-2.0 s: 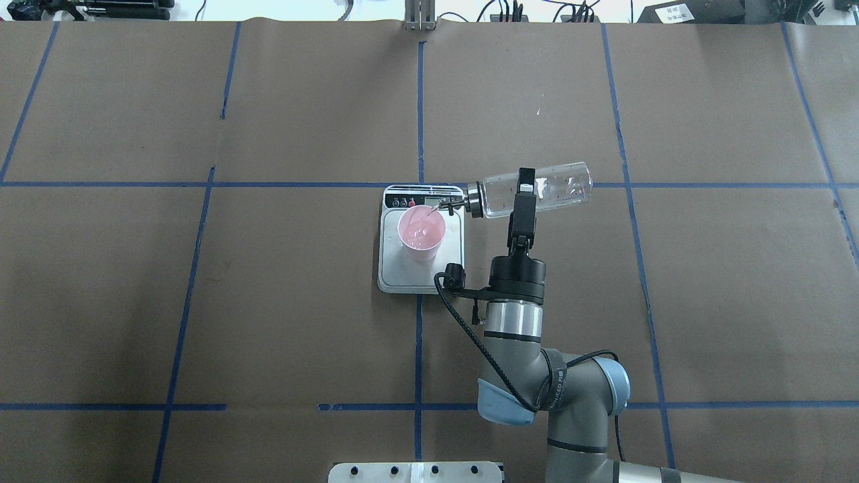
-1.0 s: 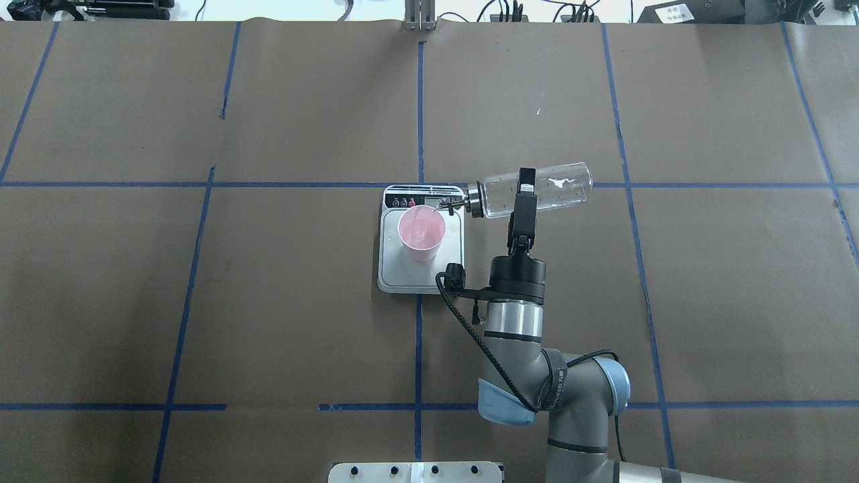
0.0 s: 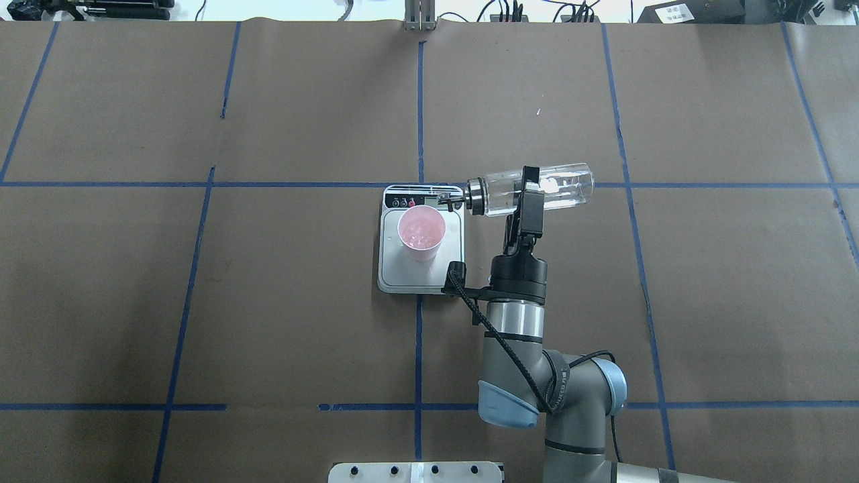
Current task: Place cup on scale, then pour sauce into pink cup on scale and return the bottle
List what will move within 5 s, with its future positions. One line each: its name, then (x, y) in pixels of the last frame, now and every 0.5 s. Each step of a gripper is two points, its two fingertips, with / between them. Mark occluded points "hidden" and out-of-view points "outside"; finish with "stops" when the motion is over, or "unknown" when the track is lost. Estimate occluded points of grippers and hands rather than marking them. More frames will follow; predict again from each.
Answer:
clear glass bottle with metal spout: (528, 190) (521, 187) (514, 185) (505, 188) (531, 190) (581, 193) (611, 196) (631, 199) (644, 206) (649, 210) (653, 212)
robot's right gripper: (522, 182)/(531, 168) (514, 183)/(529, 166) (505, 178)/(526, 157) (490, 184)/(519, 163) (513, 189)/(548, 170) (559, 190)/(599, 176) (583, 194)/(622, 185) (601, 196)/(639, 190) (618, 202)/(654, 198) (624, 204)/(661, 200) (631, 207)/(668, 203)

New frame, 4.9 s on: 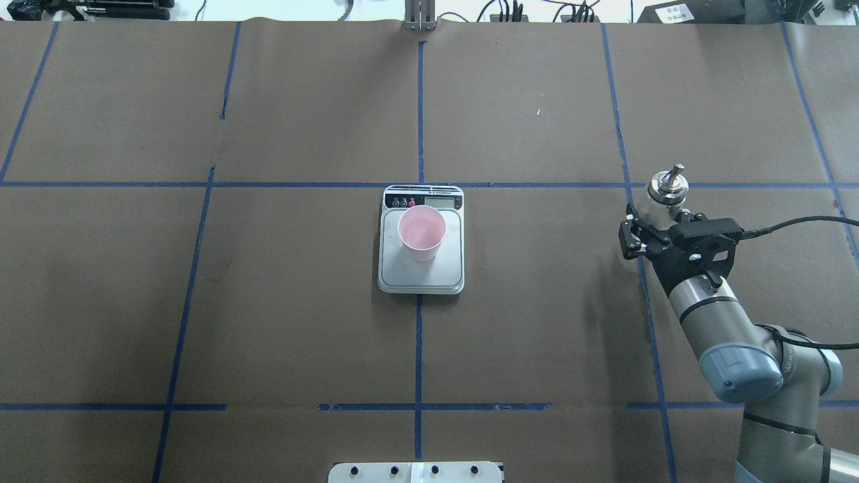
clear glass bottle with metal spout: (652, 212) (653, 213) (654, 215) (654, 217) (655, 220) (658, 226) stops
robot's right gripper: (630, 206)/(667, 202) (632, 207)/(668, 204) (632, 209)/(668, 205) (631, 212)/(667, 208) (631, 212)/(667, 209) (626, 214)/(677, 211) (631, 213)/(681, 211) (643, 213)/(695, 210) (643, 214)/(695, 211) (652, 226)/(705, 222) (658, 241)/(712, 236)

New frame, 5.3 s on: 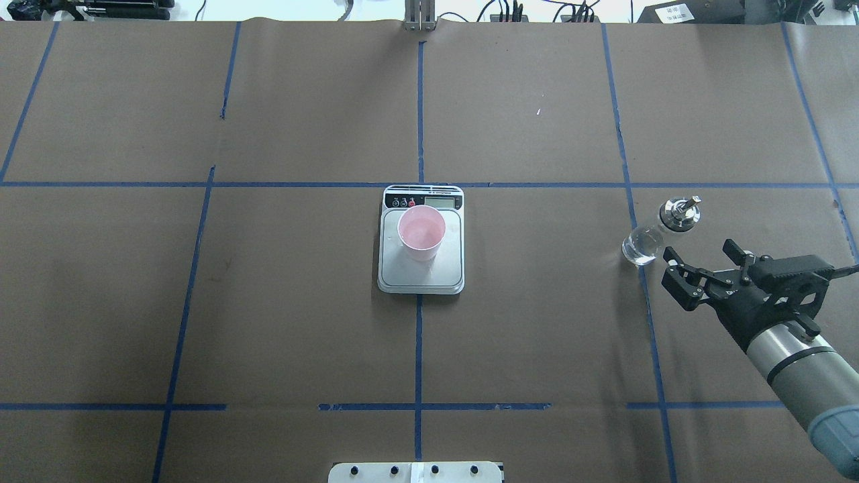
robot's right gripper: (667, 250)/(722, 243) (683, 248)/(740, 240) (703, 221)/(764, 214) (761, 171)/(826, 161) (839, 154)/outside outside outside outside outside outside outside

